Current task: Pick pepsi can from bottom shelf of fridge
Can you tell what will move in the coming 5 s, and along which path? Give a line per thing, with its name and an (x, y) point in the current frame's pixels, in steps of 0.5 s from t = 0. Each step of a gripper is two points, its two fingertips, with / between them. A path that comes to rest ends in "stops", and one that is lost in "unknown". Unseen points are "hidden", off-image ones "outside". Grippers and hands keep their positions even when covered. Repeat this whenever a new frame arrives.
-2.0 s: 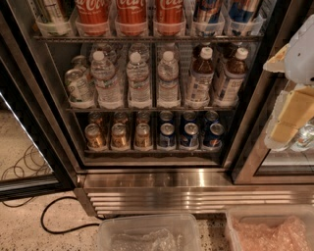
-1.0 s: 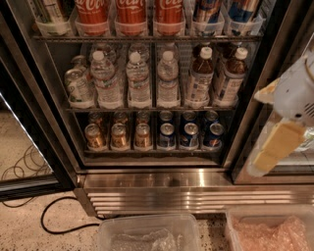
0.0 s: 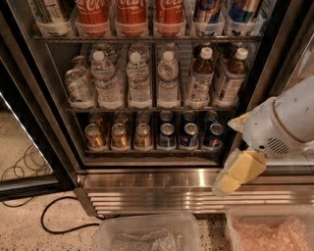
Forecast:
robot gripper: (228, 124)/(217, 194) (209, 135)/(195, 205) (187, 148)/(165, 214) (163, 162)/(130, 221) (157, 173)/(121, 221) (159, 183)/(126, 216) (160, 186)/(127, 215) (164, 184)/(121, 217) (150, 190)/(103, 229) (137, 186)/(90, 223) (143, 165)/(93, 190)

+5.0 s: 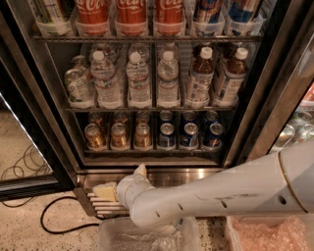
robot gripper: (143, 165)/(93, 190) (140, 170)/(90, 194) (145, 175)/(95, 189) (161, 172)/(112, 176) (168, 172)/(126, 168) (170, 170)/(127, 166) (173, 168)/(128, 163) (179, 168)/(133, 163) (188, 167)/(143, 161) (188, 167)/(143, 161) (191, 167)/(145, 163)

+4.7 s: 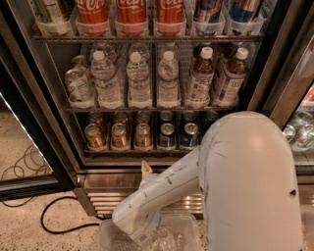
robot gripper: (188, 166)/(143, 160) (193, 168)/(147, 164) (193, 169)/(145, 167) (190, 169)/(141, 170) (185, 168)/(136, 173) (179, 167)/(132, 176) (171, 164)/(125, 179) (162, 162)/(117, 183) (161, 157)/(118, 181) (167, 152)/(123, 173) (173, 146)/(129, 166)

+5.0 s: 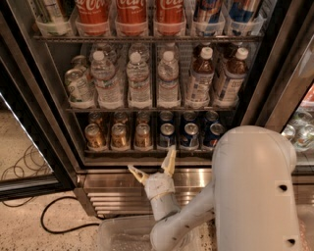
robot gripper: (173, 146)/(129, 166) (173, 148)/(129, 165) (174, 150)/(129, 165) (173, 145)/(127, 160) (174, 143)/(129, 156) (178, 143)/(132, 154) (178, 144)/(139, 152) (177, 142)/(144, 149) (177, 139)/(147, 145) (178, 138)/(150, 142) (180, 138)/(152, 143)

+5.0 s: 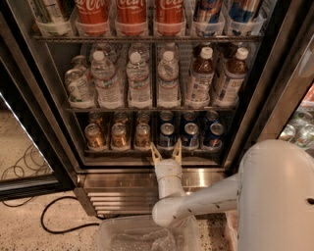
blue pepsi can: (167, 135) (167, 135) (166, 135) (165, 135) (164, 135) (164, 135) (163, 134) (161, 131) (160, 129) (164, 138) (168, 145)
robot gripper: (180, 138)/(152, 143) (177, 137)/(151, 140) (175, 134)/(151, 136) (175, 130)/(152, 133) (175, 130)/(154, 132) (175, 130)/(154, 132) (174, 128)/(153, 130) (172, 125)/(151, 127) (170, 122)/(149, 124) (174, 129)/(152, 134) (178, 135)/(155, 142)

